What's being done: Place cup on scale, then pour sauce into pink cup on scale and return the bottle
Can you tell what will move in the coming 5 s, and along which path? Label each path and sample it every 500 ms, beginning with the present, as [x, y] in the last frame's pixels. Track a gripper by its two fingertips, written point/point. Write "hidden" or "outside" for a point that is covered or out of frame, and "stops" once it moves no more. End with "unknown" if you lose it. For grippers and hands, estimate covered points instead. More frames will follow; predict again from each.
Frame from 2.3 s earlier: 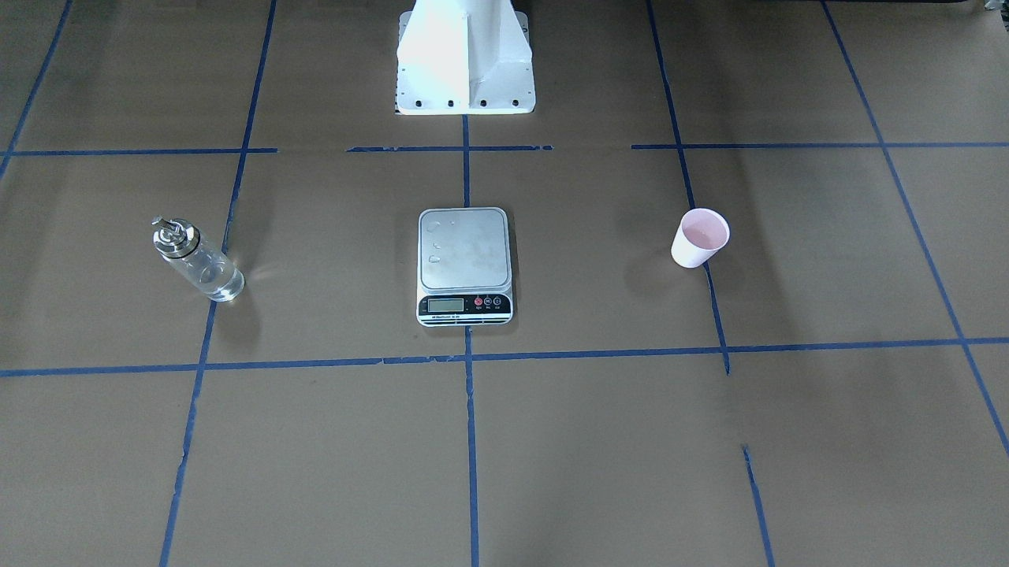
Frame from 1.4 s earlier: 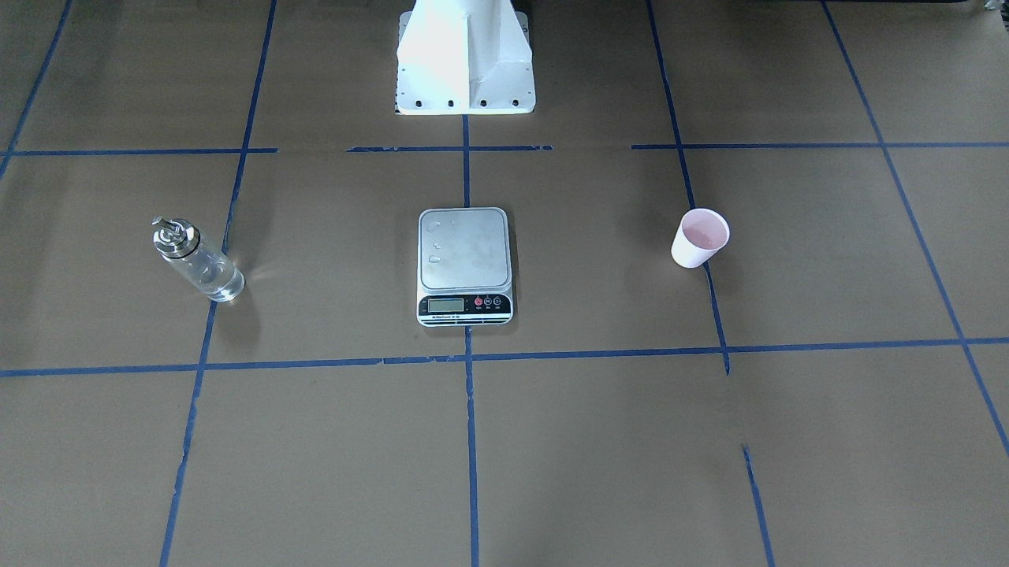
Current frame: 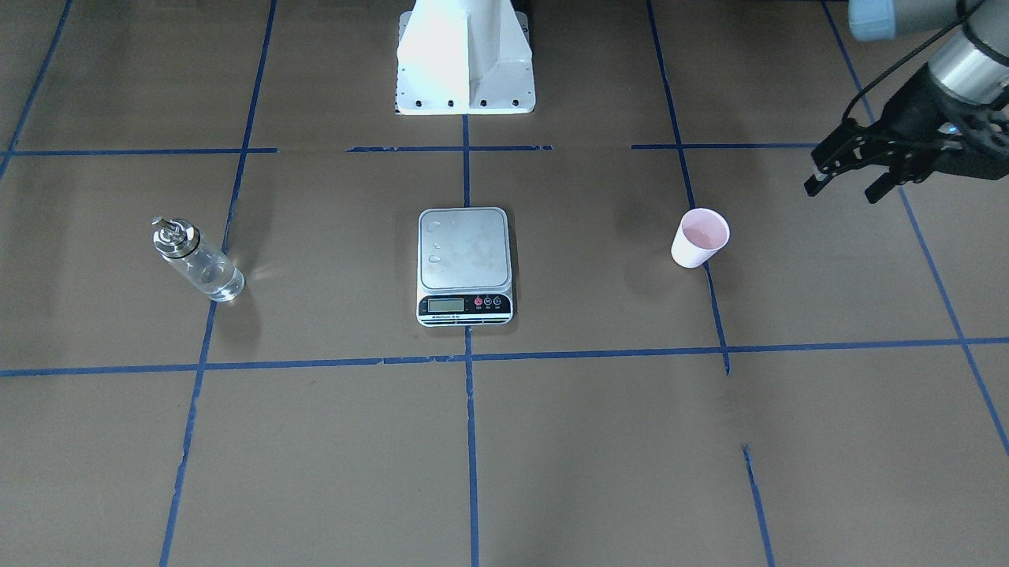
pink cup: [700, 238] [700, 238] [700, 238] [700, 238] [700, 238] [648, 224] [591, 208] [538, 198] [504, 215] [471, 232] [454, 241]
robot's left gripper: [809, 205]/[756, 206] [766, 221]/[717, 227] [754, 229]/[706, 234] [745, 230]/[700, 233] [722, 234]/[708, 235] [698, 205]/[697, 206] [634, 185]/[632, 185] [554, 188]/[552, 189] [491, 207]/[490, 208] [471, 226]/[470, 226] [474, 228]/[473, 229]
robot's right gripper: outside outside outside outside outside outside outside [46, 172]/outside [148, 146]/[80, 148] [181, 141]/[114, 142] [186, 138]/[120, 139]

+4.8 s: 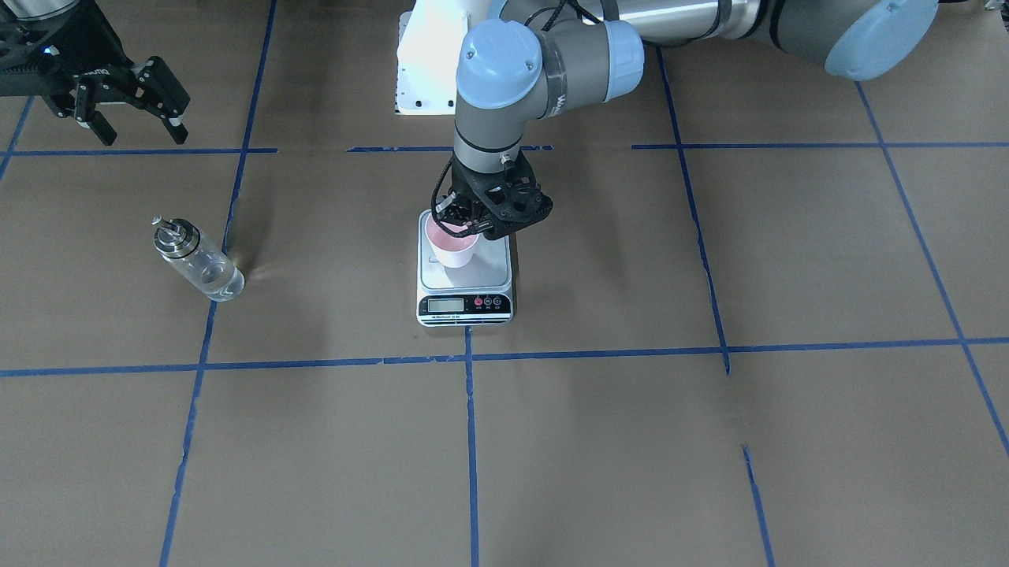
robot's left gripper: [472, 227]/[471, 228] [479, 229]/[477, 230] [496, 219]/[469, 227] [521, 195]/[467, 208] [580, 169]/[521, 174] [666, 166]/[606, 168] [711, 166]/[650, 168] [751, 172]/[688, 173] [803, 177]/[738, 177] [824, 180]/[757, 179] [827, 180]/[760, 180]
robot's right gripper: [183, 139]/[117, 140] [188, 138]/[122, 138] [194, 139]/[129, 139] [208, 151]/[142, 150] [219, 159]/[153, 161] [221, 185]/[154, 183] [233, 219]/[172, 222] [228, 235]/[166, 239] [234, 244]/[173, 248] [234, 248]/[173, 251] [236, 254]/[174, 257]

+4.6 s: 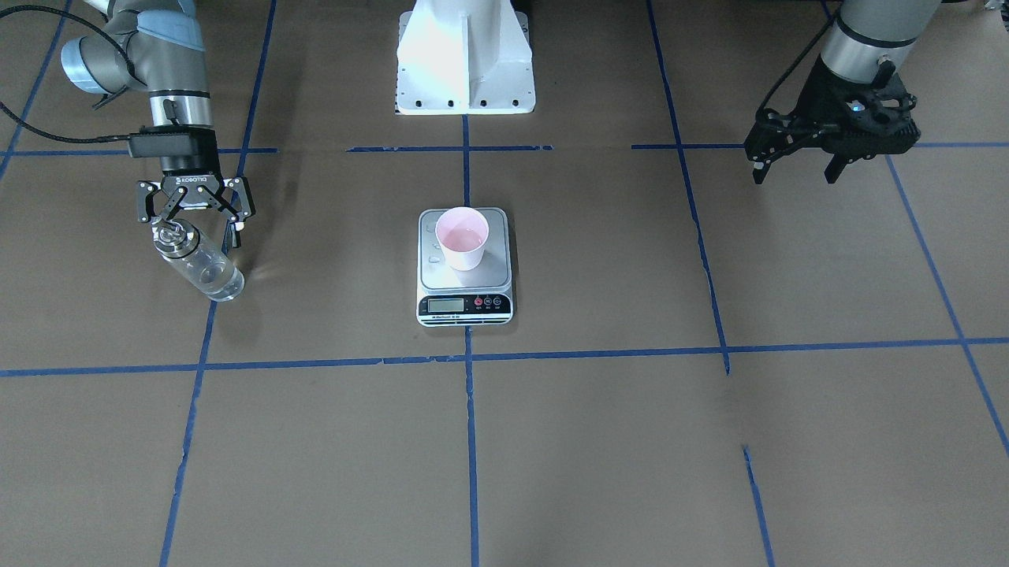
clear glass bottle with metal spout: [199, 261] [199, 261] [202, 259] [207, 256] [213, 253] [216, 237] [231, 230] [248, 230] [265, 231] [285, 229] [302, 228]
robot's left gripper: [825, 180]/[758, 180] [828, 181]/[761, 181] [832, 181]/[765, 182] [834, 181]/[767, 182] [834, 181]/[767, 182] [837, 181]/[770, 183] [847, 182]/[778, 183] [933, 188]/[856, 183] outside/[1005, 211] outside outside
robot's right gripper: [234, 248]/[173, 252] [237, 259]/[176, 262] [235, 266]/[173, 269] [238, 270]/[179, 273] [238, 275]/[193, 279] [246, 254]/[196, 262] [263, 249]/[210, 256] [277, 249]/[225, 257] [288, 255]/[239, 258] [311, 250]/[269, 248] [314, 248]/[279, 240]

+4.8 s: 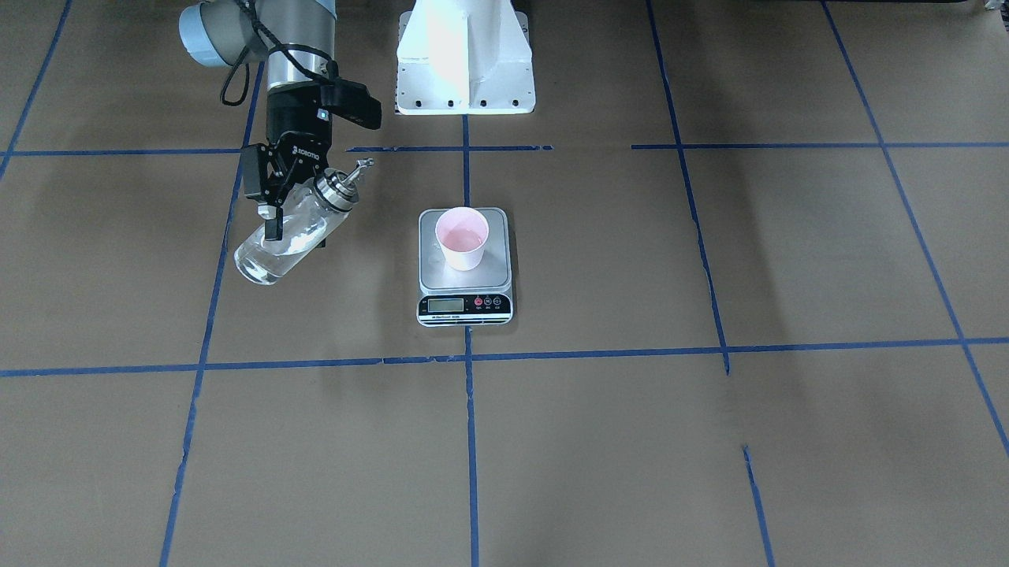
clear glass bottle with metal spout: [296, 228] [310, 227] [323, 226] [334, 226] [339, 229] [343, 232] [346, 232] [350, 232] stops
robot's right gripper: [314, 249]/[276, 243] [312, 248]/[280, 239] [329, 254]/[305, 242] [338, 247]/[325, 232] [340, 253]/[333, 237] [340, 253]/[336, 237] [343, 254]/[344, 236] stops

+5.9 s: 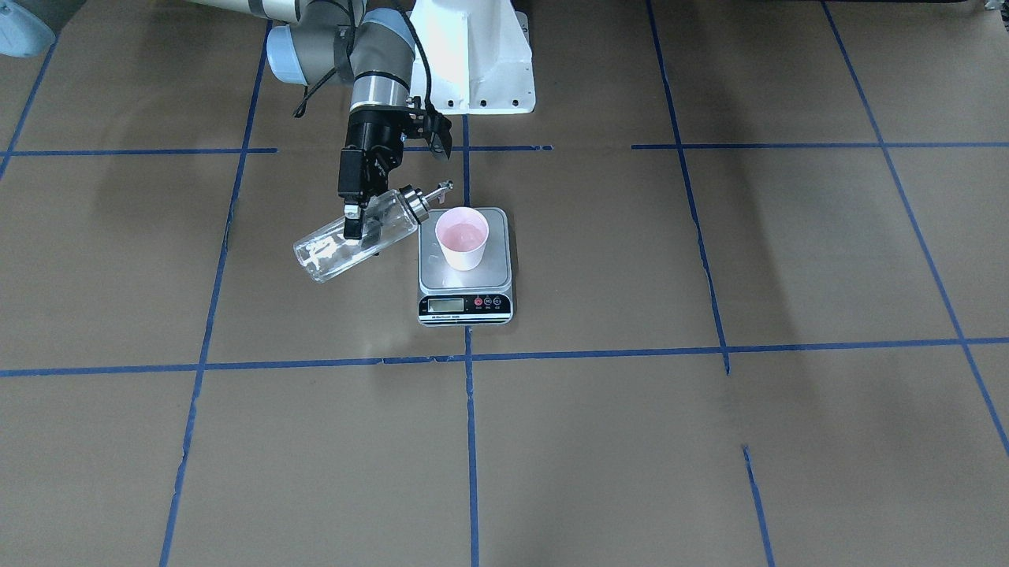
clear glass bottle with metal spout: [363, 235] [337, 241] [312, 247] [284, 254] [250, 261] [216, 269] [191, 274] [194, 274] stops
robot's right gripper: [369, 255]/[352, 242] [378, 257]/[345, 248] [357, 269]/[312, 264] [300, 276]/[249, 273] [264, 278]/[216, 273] [223, 289]/[178, 282] [213, 298]/[170, 288] [217, 297]/[175, 287] [217, 295]/[175, 285] stops

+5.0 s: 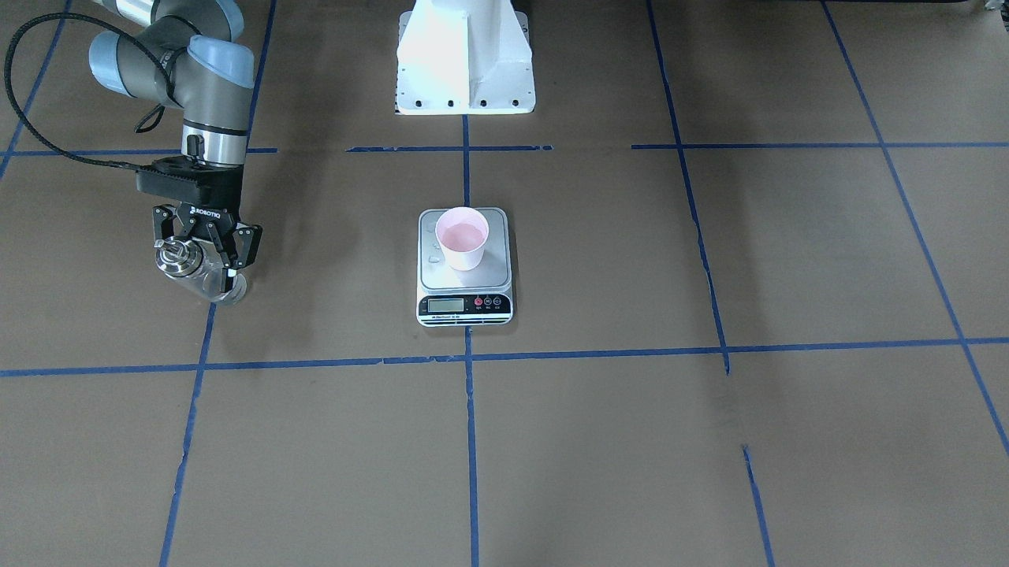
robot's right gripper: [222, 290]/[182, 281] [218, 289]/[177, 280] [217, 289]/[176, 279] [216, 289]/[172, 278] [216, 284]/[160, 269] [223, 259]/[165, 247] [227, 219]/[170, 208] [203, 156]/[139, 140] [204, 132]/[132, 111] [148, 156]/[61, 135] [44, 220]/outside

